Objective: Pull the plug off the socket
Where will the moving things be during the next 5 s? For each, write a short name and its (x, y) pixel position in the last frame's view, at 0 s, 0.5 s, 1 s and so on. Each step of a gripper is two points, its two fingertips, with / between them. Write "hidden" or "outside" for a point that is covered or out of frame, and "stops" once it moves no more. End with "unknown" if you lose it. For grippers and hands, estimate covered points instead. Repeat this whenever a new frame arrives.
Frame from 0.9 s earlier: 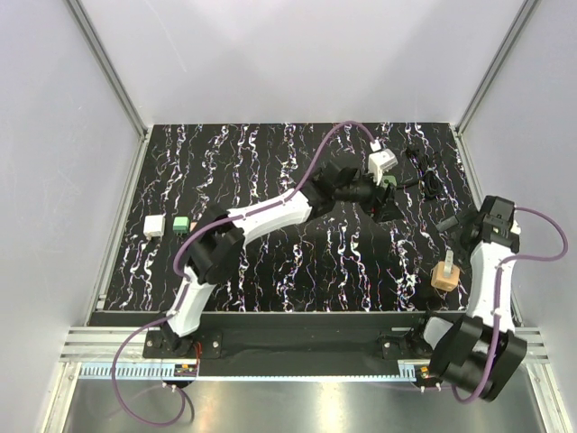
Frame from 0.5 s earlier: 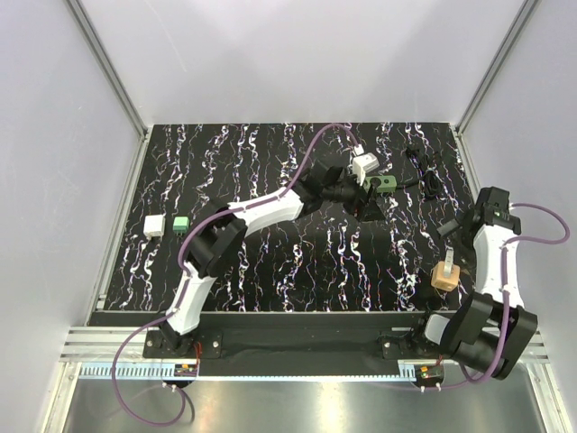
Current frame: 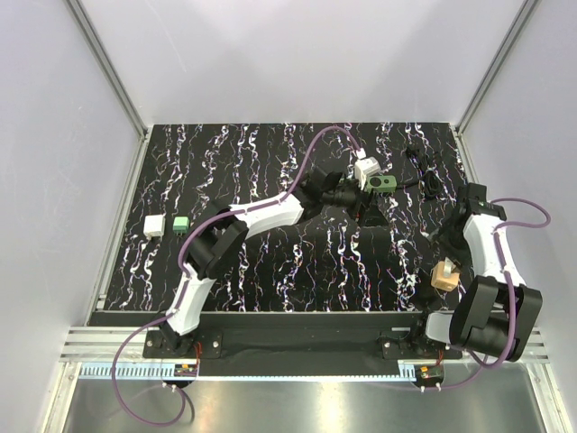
orange cube socket: (445, 276) (442, 274) (431, 269) (421, 260) (415, 252) (410, 247) (412, 247) (413, 247) (419, 242) (416, 243) (415, 249)
white flat plug: (448, 262) (445, 260) (437, 255) (430, 246) (425, 239) (421, 234) (422, 234) (423, 234) (428, 229) (433, 219) (435, 220)
robot's left gripper: (380, 210)/(389, 223) (381, 210)/(389, 223) (389, 212)/(397, 223) (384, 239)/(396, 256) (392, 234)/(407, 254) (400, 240)/(413, 264) (402, 240)/(414, 262) (405, 240)/(415, 257) (411, 237)/(421, 254) (414, 232)/(424, 249) (408, 244)/(417, 261)
robot's right gripper: (434, 251)/(454, 270) (439, 257)/(450, 267) (437, 252)/(441, 256) (428, 243)/(432, 248) (421, 236)/(424, 240) (417, 234)/(421, 239) (415, 235)/(418, 240) (417, 234)/(420, 239) (423, 231)/(426, 235) (429, 221)/(433, 226) (433, 218)/(437, 223)

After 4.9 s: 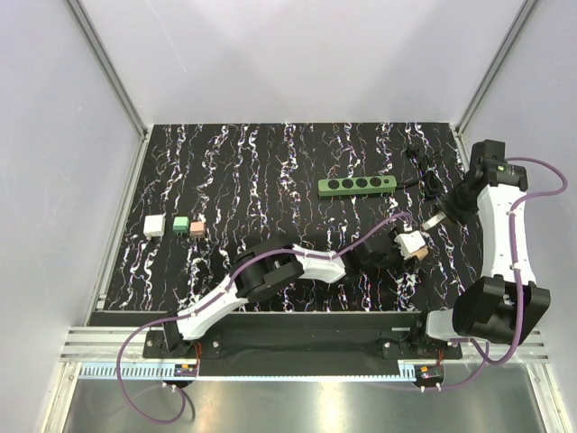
white flat plug: (435, 219) (433, 225) (430, 229) (427, 231) (409, 226) (299, 213) (238, 220) (224, 230) (225, 234) (224, 232) (222, 230)
robot's left gripper: (408, 243)/(417, 261) (409, 244)/(418, 262) (400, 240)/(411, 263) (394, 219)/(407, 247) (337, 183)/(356, 206) (242, 153)/(273, 166) (216, 161)/(247, 164) (215, 167)/(246, 170) stops
robot's right gripper: (435, 216)/(439, 220) (430, 223)/(434, 228) (429, 225)/(433, 230) (427, 227)/(431, 231) (407, 221)/(411, 224) (292, 208)/(297, 209) (227, 218)/(230, 219) (220, 227)/(223, 228) (225, 236)/(228, 236) (223, 232)/(226, 231) (215, 227)/(223, 226)

